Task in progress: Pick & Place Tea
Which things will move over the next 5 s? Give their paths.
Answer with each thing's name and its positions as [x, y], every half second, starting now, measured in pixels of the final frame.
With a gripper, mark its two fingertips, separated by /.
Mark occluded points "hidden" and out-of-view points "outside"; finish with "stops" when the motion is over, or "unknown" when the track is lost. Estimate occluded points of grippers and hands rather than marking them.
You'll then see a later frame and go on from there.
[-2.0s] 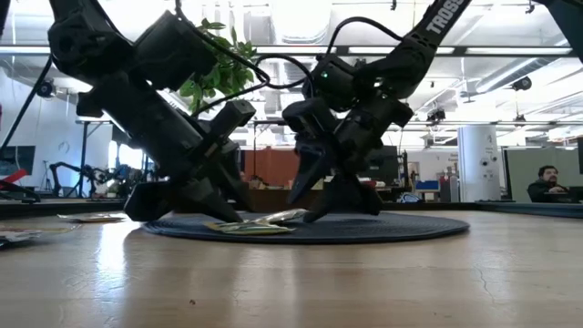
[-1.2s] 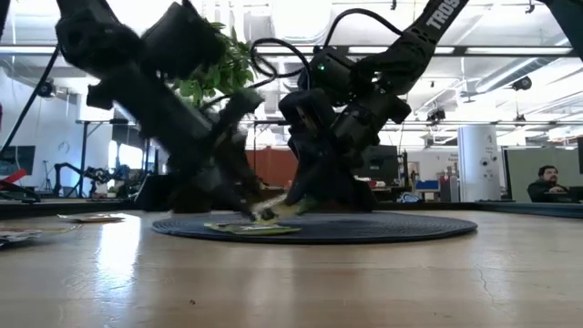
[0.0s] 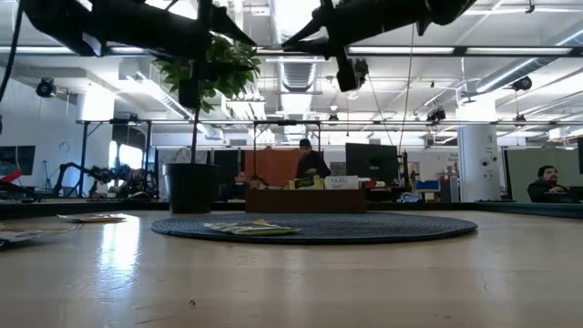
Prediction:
green and yellow tea packet: [277, 47] [275, 41] [277, 47] [278, 53] [284, 60] [308, 70] [318, 71] [318, 71] [316, 82] [308, 132] [302, 172]
robot's left gripper: [251, 68]/[254, 50] [267, 49]/[270, 30] [270, 36]/[271, 32] [270, 36]/[270, 36] [276, 62]/[276, 62] [301, 67]/[301, 67] [307, 67]/[307, 67] [306, 70]/[306, 70] [303, 71]/[305, 67] [253, 90]/[264, 76] [246, 82]/[257, 68]
robot's right gripper: [282, 50]/[282, 50] [280, 43]/[280, 43] [274, 38]/[274, 39] [269, 40]/[271, 46] [317, 40]/[321, 59] [319, 53]/[316, 67] [313, 53]/[310, 68] [318, 49]/[313, 63] [316, 67]/[316, 67] [300, 111]/[300, 111] [302, 165]/[302, 165]

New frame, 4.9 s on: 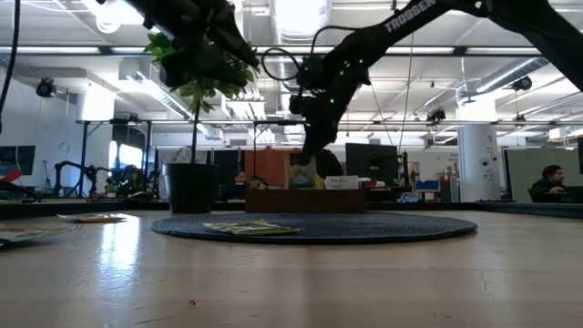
green and yellow tea packet: [301, 171] [305, 176] [305, 182] [304, 185] [304, 186] [304, 187] [304, 187] [304, 187] [304, 187] [304, 187] hidden
robot's left gripper: [246, 83]/[257, 68] [245, 83]/[256, 69] [245, 83]/[255, 69] [245, 83]/[255, 69] [245, 84]/[256, 70] [245, 84]/[256, 70] [245, 84]/[256, 70] [245, 84]/[256, 70] [251, 76]/[263, 59] [252, 75]/[264, 57] [214, 140]/[222, 130]
robot's right gripper: [300, 162]/[300, 162] [307, 169]/[307, 169] [304, 174]/[305, 174] [301, 167]/[304, 170] [300, 140]/[302, 143] [283, 121]/[283, 128] [281, 120]/[282, 126] [314, 122]/[311, 130] [327, 138]/[322, 150] [305, 157]/[304, 169] [286, 172]/[286, 184]

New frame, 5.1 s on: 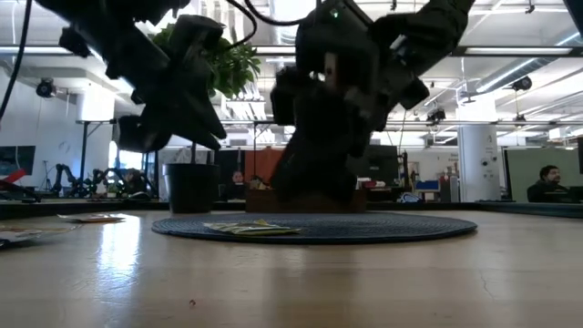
green and yellow tea packet: [252, 228] [252, 224] [251, 221] [248, 220] [240, 214] [236, 204] [248, 185] [264, 172] [279, 171] [280, 164] [291, 155]
robot's left gripper: [219, 145]/[223, 139] [213, 188]/[213, 187] [228, 197]/[232, 192] [214, 210]/[231, 192] [217, 204]/[226, 193] [230, 186]/[230, 186] [236, 167]/[236, 167] [248, 159]/[248, 159] [268, 154]/[268, 154] [280, 141]/[281, 140] [217, 98]/[228, 92]
robot's right gripper: [276, 185]/[278, 195] [286, 222]/[288, 229] [292, 234]/[295, 240] [289, 232]/[292, 239] [275, 223]/[278, 229] [264, 204]/[267, 211] [288, 145]/[286, 153] [281, 129]/[276, 142] [286, 141]/[283, 152] [293, 158]/[293, 158] [293, 145]/[293, 145]

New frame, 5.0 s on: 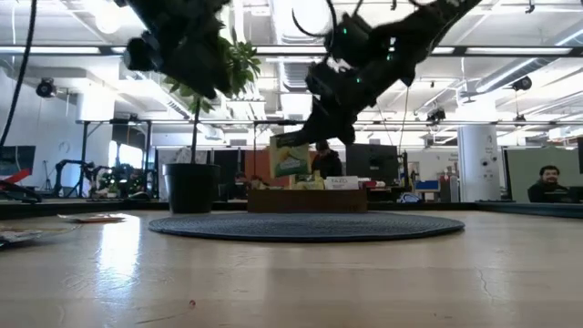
green and yellow tea packet: [291, 155] [308, 148] [302, 156] [304, 170] [304, 179] stops
orange tea packet: [93, 218] [93, 218] [93, 218] [93, 218] [93, 218] [93, 218] [93, 218] [93, 218] [93, 218] [110, 217] [134, 217]
robot's left gripper: [217, 98]/[228, 92] [199, 24]/[209, 12] [198, 25]/[207, 13] [198, 26]/[208, 13] [197, 26]/[207, 13] [198, 26]/[208, 13] [197, 28]/[207, 14] [107, 163]/[125, 157] [75, 198]/[94, 194] [88, 214]/[106, 209] [119, 221]/[135, 213]
robot's right gripper: [293, 145]/[293, 145] [311, 142]/[311, 142] [303, 149]/[303, 149] [304, 173]/[304, 173] [312, 180]/[312, 180] [306, 179]/[307, 179] [298, 171]/[303, 175] [297, 128]/[300, 135] [266, 109]/[269, 126] [225, 115]/[231, 134] [174, 160]/[183, 179]

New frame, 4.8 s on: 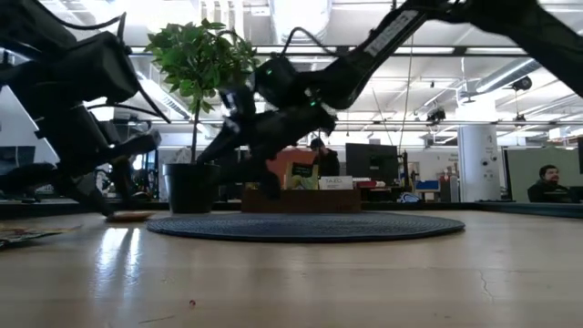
orange tea packet: [129, 217] [140, 217] [155, 217] [170, 211] [185, 206] [202, 148] [219, 76] [230, 24] [233, 22] [244, 14] [250, 6]
robot's left gripper: [113, 214]/[130, 208] [115, 225]/[132, 217] [125, 228]/[141, 218] [146, 218]/[160, 207] [176, 212]/[189, 200] [192, 158]/[202, 145] [189, 104]/[195, 89] [215, 22]/[216, 5] [212, 41]/[215, 26] [228, 25]/[229, 8] [213, 20]/[213, 3]
robot's right gripper: [197, 161]/[206, 180] [180, 172]/[191, 189] [181, 189]/[195, 206] [188, 202]/[199, 214] [189, 203]/[198, 213] [205, 187]/[205, 187] [229, 68]/[229, 68] [232, 17]/[232, 17] [238, 22]/[238, 22] [236, 8]/[236, 8] [257, 10]/[257, 10]

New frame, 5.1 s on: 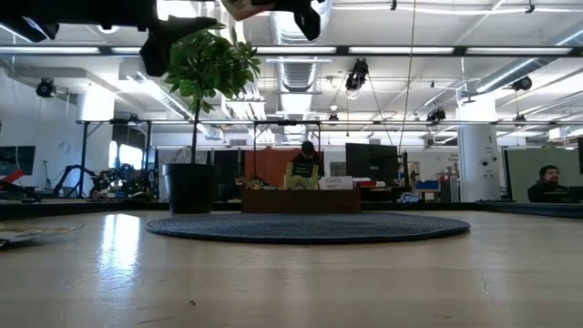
orange tea packet: [247, 5] [245, 1] [244, 1] [244, 22] [265, 26] [294, 30] [301, 40] [296, 56] [282, 105] [265, 145] [266, 167]
robot's left gripper: [217, 19]/[217, 1] [244, 12]/outside [258, 3]/[258, 3] [257, 31]/[257, 31] [272, 42]/[272, 42] [301, 44]/[301, 44] [310, 46]/[310, 46] [296, 66]/[300, 57] [231, 83]/[239, 71] [183, 78]/[191, 62] [172, 80]/[179, 64]
robot's right gripper: [254, 6]/[254, 6] [248, 2]/[248, 2] [248, 3]/[248, 3] [269, 8]/[271, 25] [281, 8]/[282, 33] [299, 8]/[298, 36] [299, 23]/[298, 33] [297, 46]/[297, 46] [286, 99]/[286, 99] [261, 152]/[261, 152] [264, 168]/[265, 168]

